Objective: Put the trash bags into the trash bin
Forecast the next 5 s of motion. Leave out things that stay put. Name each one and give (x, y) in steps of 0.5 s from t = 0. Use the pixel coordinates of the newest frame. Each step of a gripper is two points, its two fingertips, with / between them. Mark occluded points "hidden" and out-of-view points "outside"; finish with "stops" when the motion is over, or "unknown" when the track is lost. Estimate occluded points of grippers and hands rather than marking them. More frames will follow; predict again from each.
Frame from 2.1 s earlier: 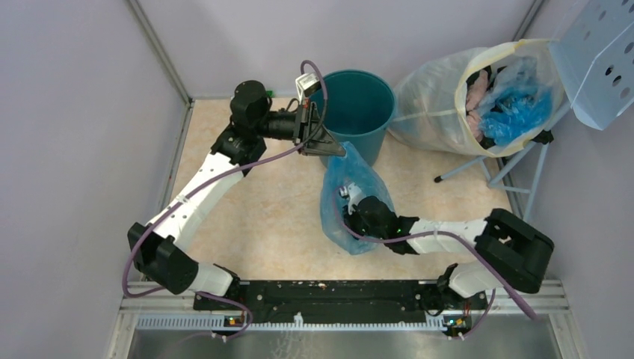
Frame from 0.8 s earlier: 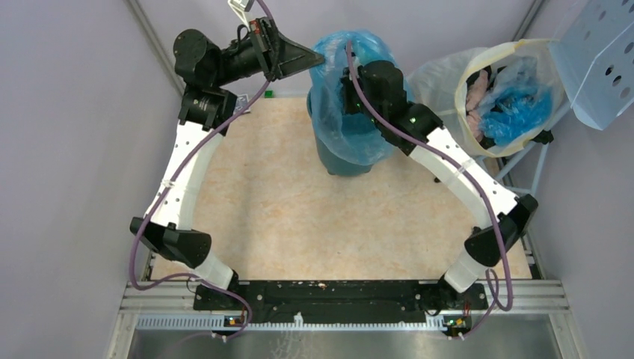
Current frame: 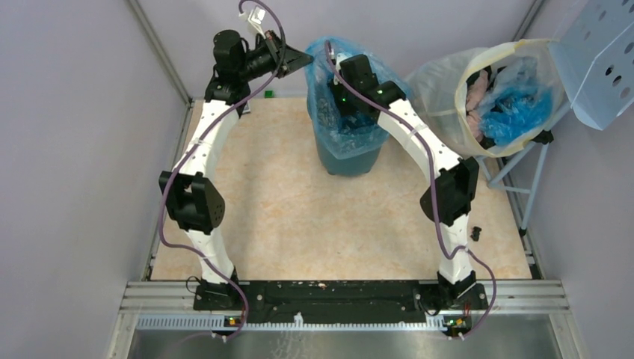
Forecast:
blue plastic trash bag: (354, 98) (350, 104) (347, 108) (346, 110) (344, 117) (342, 139) (342, 159) (343, 165) stops
teal trash bin: (352, 118) (352, 118) (352, 118) (351, 119) (350, 121) (345, 141) (342, 165) stops
robot's left gripper: (312, 57)/(312, 57) (301, 65)/(301, 65) (305, 81)/(305, 81) (300, 85)/(300, 85) (303, 99)/(303, 99) (303, 123)/(303, 123) (299, 139)/(299, 139) (297, 142)/(297, 142) (296, 129)/(296, 129) (293, 135)/(293, 135) (293, 140)/(293, 140)
robot's right gripper: (331, 111)/(331, 111) (338, 102)/(344, 100) (373, 84)/(392, 84) (387, 98)/(406, 100) (384, 114)/(389, 115) (389, 133)/(389, 133) (384, 159)/(392, 161) (383, 144)/(402, 148) (386, 132)/(398, 135) (375, 125)/(382, 127) (358, 131)/(370, 132)

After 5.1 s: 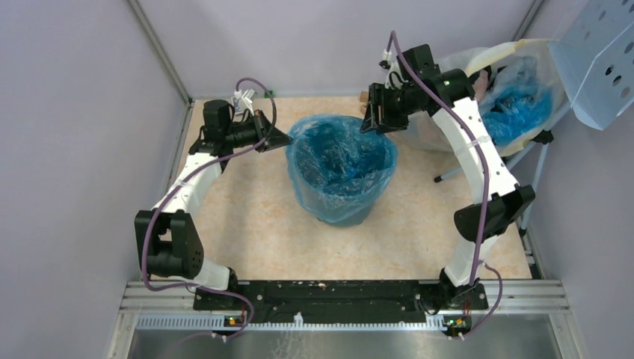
robot's right gripper: (362, 131)/(376, 132) (365, 133)/(371, 132) (363, 135)/(371, 134) (369, 123)/(369, 123) (390, 110)/(390, 110) (385, 120)/(386, 120) (386, 120)/(402, 123) (394, 160)/(404, 167) (393, 172)/(398, 180) (388, 170)/(389, 176) (388, 177)/(388, 177)

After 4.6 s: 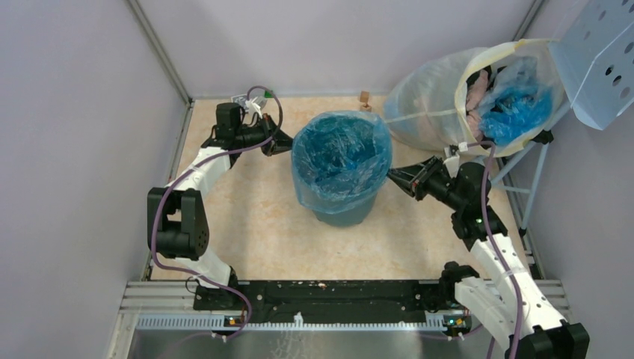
robot's left gripper: (300, 144)/(300, 144) (300, 145)/(300, 145) (300, 147)/(300, 147) (293, 153)/(297, 148) (291, 160)/(293, 154) (294, 157)/(296, 148) (293, 144)/(294, 139) (300, 152)/(300, 151) (300, 161)/(302, 157) (284, 157)/(289, 150) (280, 194)/(285, 182)
robot's right gripper: (387, 170)/(388, 171) (388, 178)/(388, 178) (391, 185)/(391, 185) (392, 187)/(392, 187) (391, 186)/(391, 186) (390, 189)/(390, 189) (390, 189)/(390, 189) (390, 189)/(390, 189) (399, 173)/(407, 177) (388, 127)/(388, 127) (345, 167)/(345, 167)

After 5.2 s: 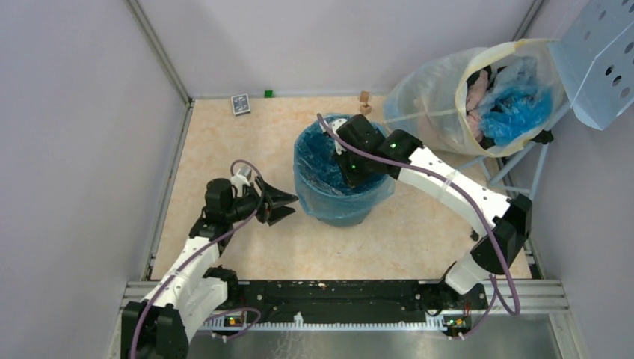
robot's left gripper: (294, 208)/(297, 197) (304, 204)/(304, 196) (309, 202)/(309, 202) (311, 201)/(311, 201) (311, 196)/(311, 196) (309, 188)/(309, 188) (308, 190)/(309, 186) (288, 178)/(293, 170) (281, 185)/(290, 174) (272, 159)/(283, 150) (289, 157)/(292, 154)
robot's right gripper: (345, 181)/(345, 181) (339, 188)/(339, 188) (340, 197)/(340, 197) (349, 202)/(349, 202) (352, 208)/(352, 208) (353, 208)/(353, 208) (354, 208)/(354, 208) (355, 192)/(355, 192) (355, 195)/(355, 195) (353, 202)/(353, 202) (349, 203)/(349, 203)

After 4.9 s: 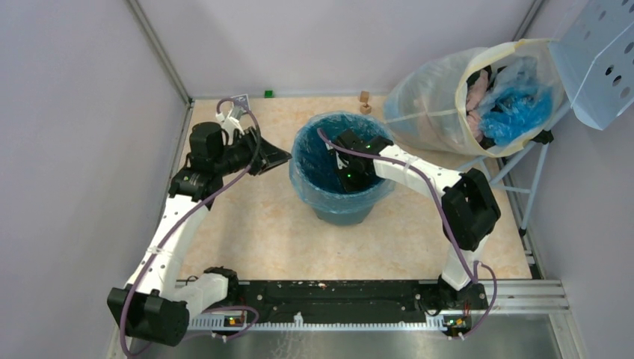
blue plastic trash bag: (343, 162) (343, 162) (339, 164) (343, 163) (348, 161) (349, 161) (349, 161) (347, 155) (341, 139) (335, 123) (334, 114)
teal trash bin: (343, 169) (343, 169) (343, 170) (345, 169) (348, 166) (349, 166) (349, 166) (347, 161) (341, 147) (336, 134) (335, 127)
robot's left gripper: (287, 158)/(290, 155) (299, 157)/(300, 155) (301, 157)/(303, 155) (301, 158)/(303, 156) (296, 156)/(304, 150) (286, 130)/(301, 127) (302, 127)/(318, 128) (310, 135)/(319, 138) (311, 132)/(312, 132) (295, 106)/(296, 106) (299, 94)/(301, 94)
robot's right gripper: (349, 203)/(349, 203) (349, 203)/(349, 203) (336, 214)/(336, 214) (354, 203)/(354, 203) (360, 204)/(360, 204) (349, 188)/(353, 187) (357, 163)/(370, 159) (387, 137)/(403, 134) (392, 142)/(408, 141) (409, 168)/(428, 168) (394, 204)/(416, 202)

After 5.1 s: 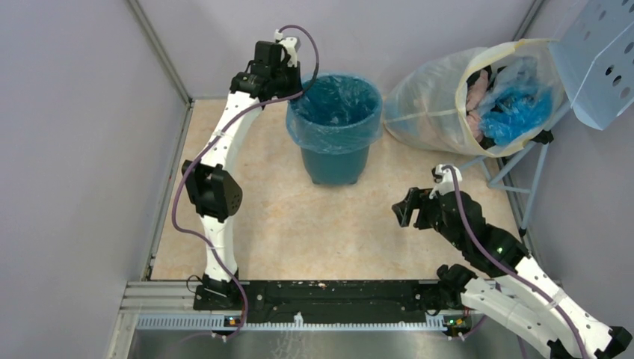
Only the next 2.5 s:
blue plastic trash bag: (335, 113) (335, 120) (335, 126) stops
robot's left gripper: (300, 94)/(302, 94) (297, 101)/(313, 101) (280, 104)/(305, 104) (253, 162)/(279, 160) (238, 174)/(264, 171) (224, 192)/(249, 187)
robot's right gripper: (394, 205)/(416, 203) (397, 199)/(420, 197) (403, 199)/(426, 195) (418, 190)/(442, 191) (433, 181)/(455, 184) (428, 172)/(452, 174)

